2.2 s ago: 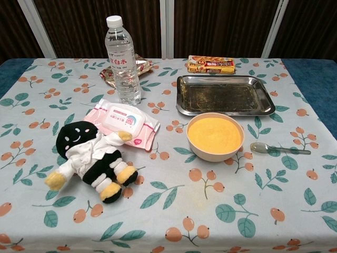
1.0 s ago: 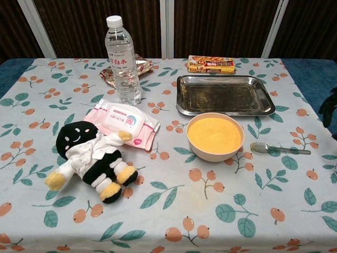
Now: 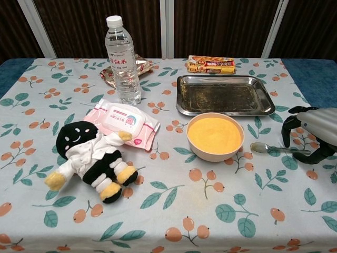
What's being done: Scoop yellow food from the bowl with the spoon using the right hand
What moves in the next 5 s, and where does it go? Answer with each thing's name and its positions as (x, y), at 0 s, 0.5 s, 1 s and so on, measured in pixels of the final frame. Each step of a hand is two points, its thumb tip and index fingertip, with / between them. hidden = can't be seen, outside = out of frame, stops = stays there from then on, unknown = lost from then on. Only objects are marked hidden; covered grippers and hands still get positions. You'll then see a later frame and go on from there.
clear plastic spoon: (277, 149) (279, 151) (285, 146) (271, 128) (243, 106) (215, 120) (215, 120) (215, 120) (214, 121) (214, 120) (217, 110)
right robot hand: (293, 154)/(287, 147) (290, 154)/(285, 149) (295, 144)/(291, 140) (282, 123)/(277, 120) (252, 99)/(247, 96) (230, 115)/(217, 109) (235, 122)/(220, 106) (231, 120)/(220, 110) (227, 120)/(219, 115) (224, 117)/(219, 114) (225, 103)/(220, 102)

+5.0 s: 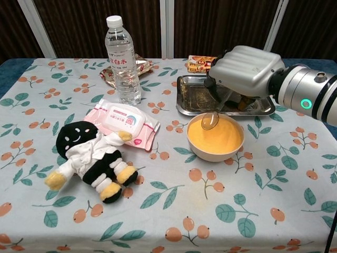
clear plastic spoon: (217, 110) (227, 110) (222, 118) (218, 119) (223, 108) (221, 116) (219, 120) (219, 113) (221, 107) (222, 104) (222, 119)
right robot hand: (225, 103)/(220, 102) (232, 99)/(224, 98) (228, 109)/(219, 107) (225, 110)/(217, 108) (229, 98)/(222, 97) (226, 106)/(218, 104) (225, 110)/(217, 107) (227, 104)/(220, 102) (228, 99)/(221, 97) (228, 96)/(220, 94) (227, 109)/(219, 107)

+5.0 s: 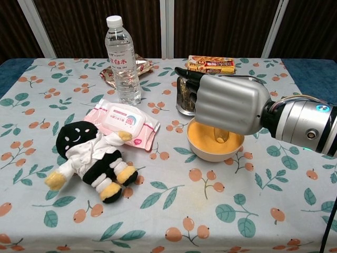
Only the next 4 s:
clear plastic spoon: (222, 119) (217, 114) (212, 110) (216, 101) (221, 102) (224, 94) (226, 82) (227, 90) (225, 98)
right robot hand: (227, 109)/(219, 107) (222, 105)/(214, 102) (217, 101)/(209, 98) (221, 92)/(213, 90) (226, 92)/(218, 90) (230, 84)/(222, 82) (234, 74)/(228, 72) (238, 85)/(231, 77) (235, 95)/(225, 79)

